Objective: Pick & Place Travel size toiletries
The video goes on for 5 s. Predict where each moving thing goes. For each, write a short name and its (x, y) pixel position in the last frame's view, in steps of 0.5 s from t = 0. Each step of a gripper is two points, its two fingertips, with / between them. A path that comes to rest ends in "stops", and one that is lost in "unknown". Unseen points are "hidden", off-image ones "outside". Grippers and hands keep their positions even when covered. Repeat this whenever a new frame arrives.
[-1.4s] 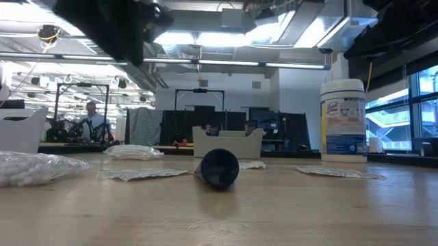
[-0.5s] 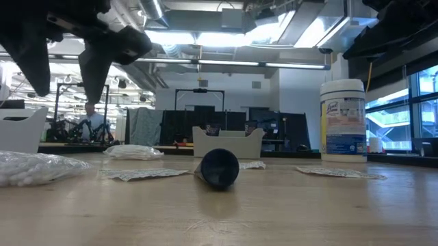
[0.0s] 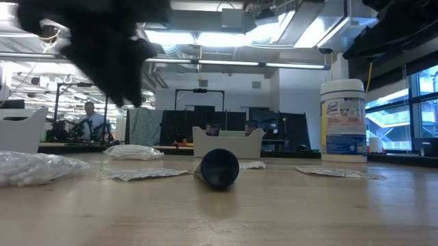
clear plastic bag of white cotton items: (133, 152) (133, 152) (133, 152) (133, 152) (133, 152) (133, 152) (130, 151) (127, 151) (125, 151) stops
robot's left gripper: (142, 106)/(129, 107) (158, 113)/(161, 116) (162, 116)/(166, 118) (166, 136)/(171, 141) (165, 134)/(170, 141) (159, 147)/(161, 154) (154, 147)/(156, 155) (150, 150)/(150, 154) (147, 154)/(147, 154) (175, 141)/(175, 141) (177, 116)/(176, 122)

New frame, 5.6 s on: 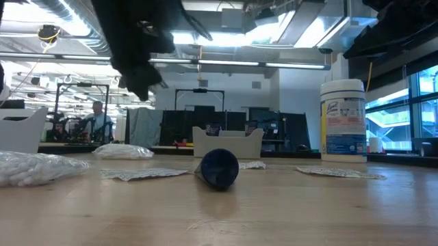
clear plastic bag of white cotton items: (123, 152) (123, 152) (123, 152) (123, 152) (124, 152) (128, 152) (132, 152) (133, 152) (130, 150) (129, 149) (136, 146)
robot's left gripper: (141, 94)/(144, 99) (138, 100)/(144, 99) (118, 112)/(129, 111) (106, 120)/(119, 118) (98, 145)/(115, 140) (107, 152)/(124, 142) (114, 151)/(130, 142) (113, 159)/(127, 152) (116, 158)/(123, 155) (120, 156)/(120, 156) (132, 147)/(132, 147)
robot's right gripper: (351, 50)/(344, 56) (351, 50)/(344, 56) (351, 50)/(344, 56) (351, 49)/(344, 56) (352, 49)/(343, 57) (351, 49)/(344, 56) (351, 50)/(344, 56) (350, 50)/(345, 56) (351, 50)/(344, 56) (351, 49)/(344, 57) (340, 42)/(335, 48)

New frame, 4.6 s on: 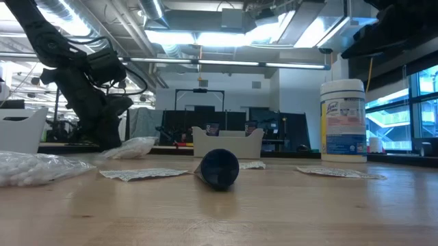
clear plastic bag of white cotton items: (129, 149) (138, 145) (147, 142) (160, 126) (175, 102) (189, 54) (204, 20) (222, 16) (222, 17) (224, 16) (250, 21)
robot's left gripper: (121, 156)/(121, 156) (136, 144)/(136, 144) (146, 133)/(146, 133) (155, 122)/(155, 122) (168, 94)/(168, 94) (178, 41)/(178, 41) (196, 10)/(196, 10) (214, 4)/(214, 4) (212, 10)/(212, 10) (212, 14)/(212, 14) (207, 42)/(200, 27)
robot's right gripper: (349, 51)/(341, 57) (334, 30)/(330, 39) (301, 44)/(298, 54) (277, 76)/(277, 88) (259, 63)/(258, 78) (248, 41)/(247, 61) (246, 15)/(243, 39) (246, 12)/(243, 35) (248, 12)/(245, 24) (247, 17)/(247, 18) (264, 9)/(264, 10)

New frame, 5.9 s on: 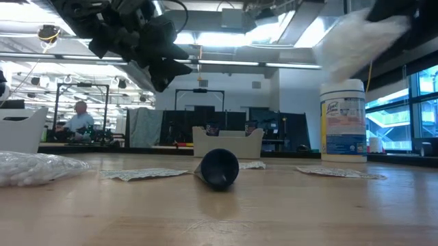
robot's left gripper: (191, 70)/(187, 58) (190, 70)/(187, 58) (190, 71)/(188, 58) (190, 71)/(188, 58) (190, 70)/(188, 58) (190, 71)/(188, 58) (190, 71)/(187, 59) (183, 81)/(180, 69) (166, 94)/(157, 87) (168, 98)/(157, 96) (186, 85)/(182, 83)
robot's right gripper: (370, 23)/(370, 23) outside outside outside outside outside outside outside outside/(329, 2) (329, 39)/(321, 47) (306, 66)/(301, 70)

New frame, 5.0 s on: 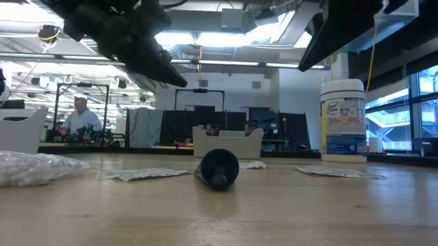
flat white printed sachet: (339, 172) (339, 172) (339, 172) (339, 172) (339, 172) (339, 172) (338, 172) (334, 172) (331, 172) stops
robot's left gripper: (186, 85)/(182, 83) (187, 98)/(183, 98) stops
robot's right gripper: (306, 66)/(301, 70) (307, 74)/(302, 79) (316, 106)/(308, 112) (327, 134)/(317, 135) (333, 142)/(327, 141) (337, 151)/(323, 148) (328, 168)/(316, 162) (320, 179)/(314, 174) (316, 164)/(307, 161) (321, 157)/(312, 154) (317, 175)/(310, 171)

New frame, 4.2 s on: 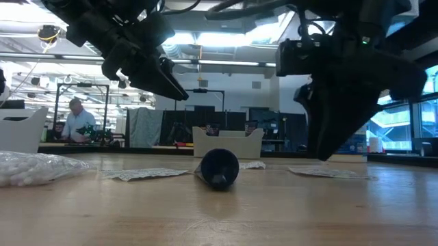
flat white printed sachet: (330, 172) (329, 172) (328, 172) (328, 172) (340, 167) (344, 137) (336, 68) (331, 27) hidden hidden hidden
robot's left gripper: (187, 98)/(183, 99) (187, 98)/(183, 99) (187, 98)/(183, 99) (187, 98)/(183, 99) (187, 98)/(183, 99) (187, 98)/(183, 99) (189, 96)/(184, 95) (206, 42)/(198, 36) outside outside outside
robot's right gripper: (322, 157)/(311, 153) (315, 155)/(307, 152) (319, 182)/(310, 177) (309, 180)/(307, 177) (314, 180)/(314, 180) (334, 152)/(334, 152) (341, 92)/(341, 92) outside outside outside outside

